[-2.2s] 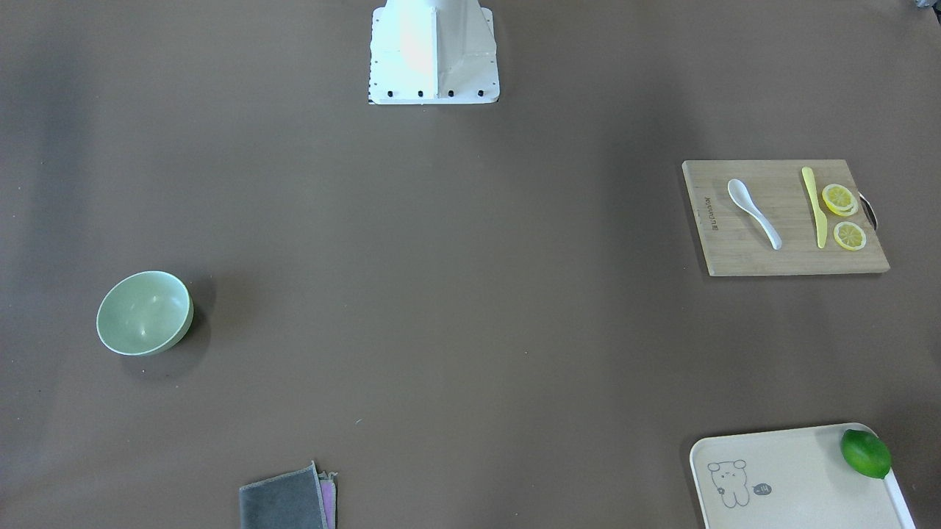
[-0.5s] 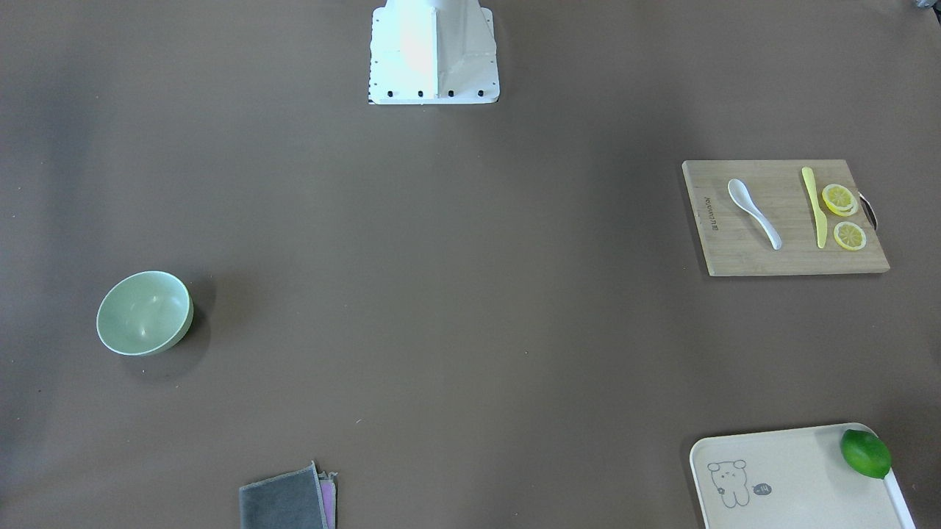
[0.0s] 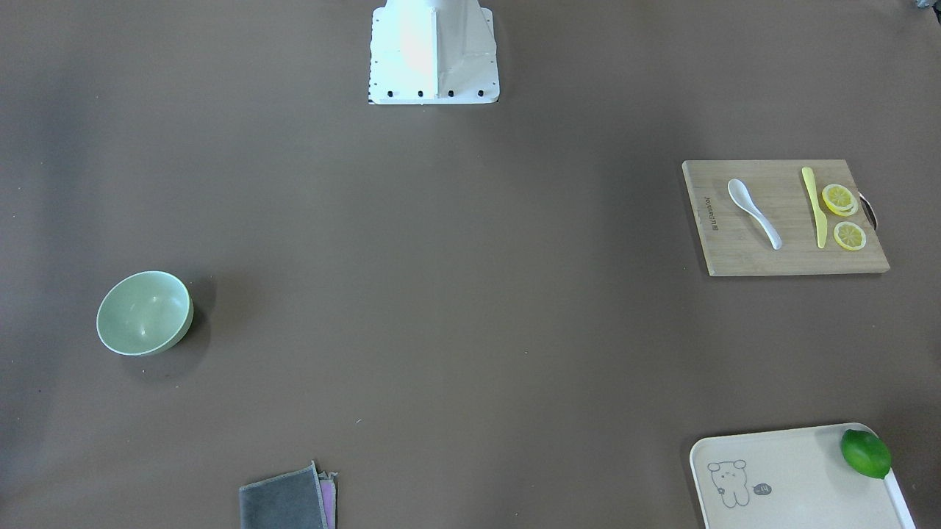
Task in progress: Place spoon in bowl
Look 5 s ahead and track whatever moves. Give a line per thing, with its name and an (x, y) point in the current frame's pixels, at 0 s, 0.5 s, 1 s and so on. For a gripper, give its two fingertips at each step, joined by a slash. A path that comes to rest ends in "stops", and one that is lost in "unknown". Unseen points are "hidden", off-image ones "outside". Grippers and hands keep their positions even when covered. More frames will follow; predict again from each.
light green bowl: (146, 313) (146, 313) (146, 313) (152, 313) (175, 311) (199, 309) (264, 297) (363, 277) (451, 259) stops
robot's left gripper: outside outside outside outside outside outside outside outside outside outside/(924, 224) (902, 195)/(857, 191)
robot's right gripper: outside outside (52, 292)/outside (116, 311)/(63, 312) (139, 317)/(104, 316) (149, 315)/(147, 315) (263, 315)/(261, 315) (391, 276)/(389, 275) (426, 259)/(415, 257) (406, 275)/(354, 269) (191, 297)/(125, 297)

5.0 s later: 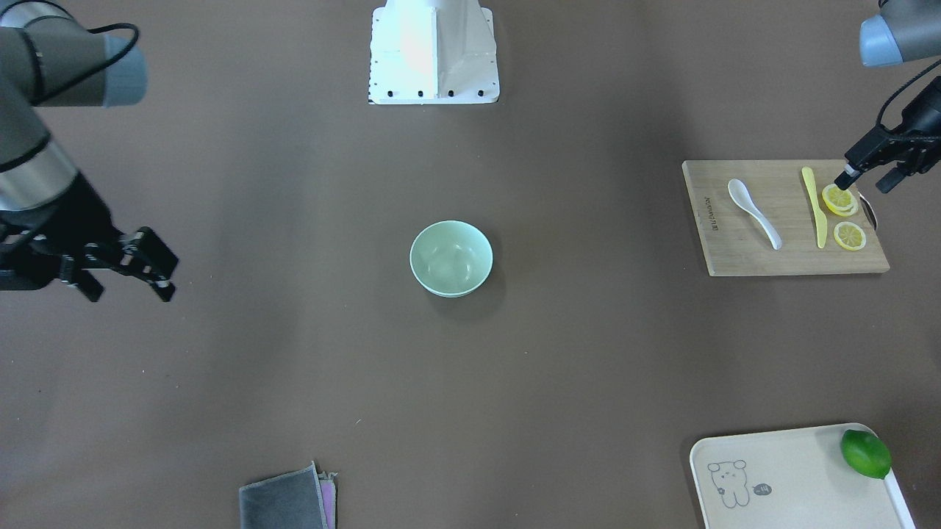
white spoon: (753, 212) (753, 212) (753, 212) (752, 212) (752, 213) (743, 216) (661, 250) (577, 254) (494, 247) (459, 253) (461, 270)
robot's left gripper: (898, 192)/(854, 189) (847, 190)/(811, 197) (805, 210)/(773, 219) (788, 221)/(767, 227) (781, 223)/(764, 228) (769, 228)/(762, 230) (691, 266)/(685, 268) (552, 278)/(545, 280) (486, 269)/(478, 271) (477, 256)/(453, 260) (498, 248)/(452, 253)
robot's right gripper: (174, 296)/(107, 296) outside outside outside outside outside outside stops

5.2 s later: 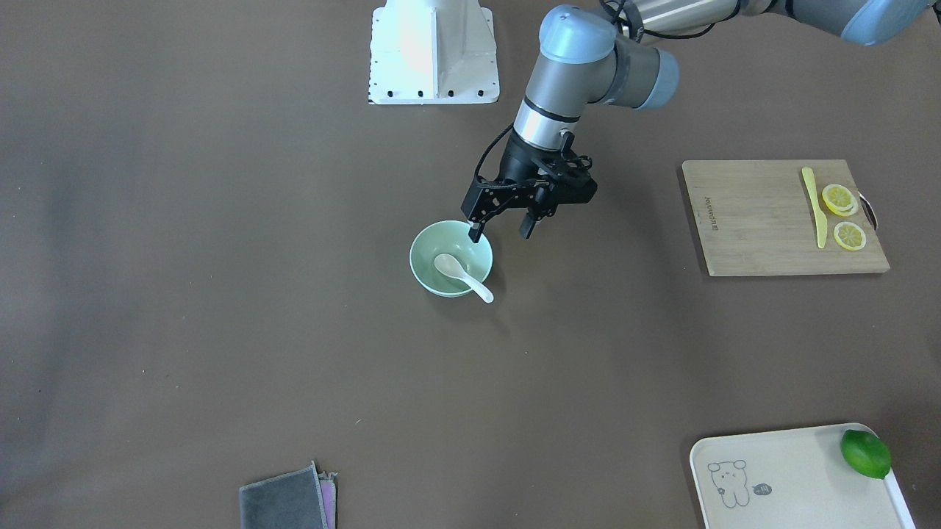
robot's left gripper: (523, 240)/(475, 243) (643, 212)/(584, 216) (842, 207)/(770, 202) outside/(914, 196) outside outside outside outside outside stops

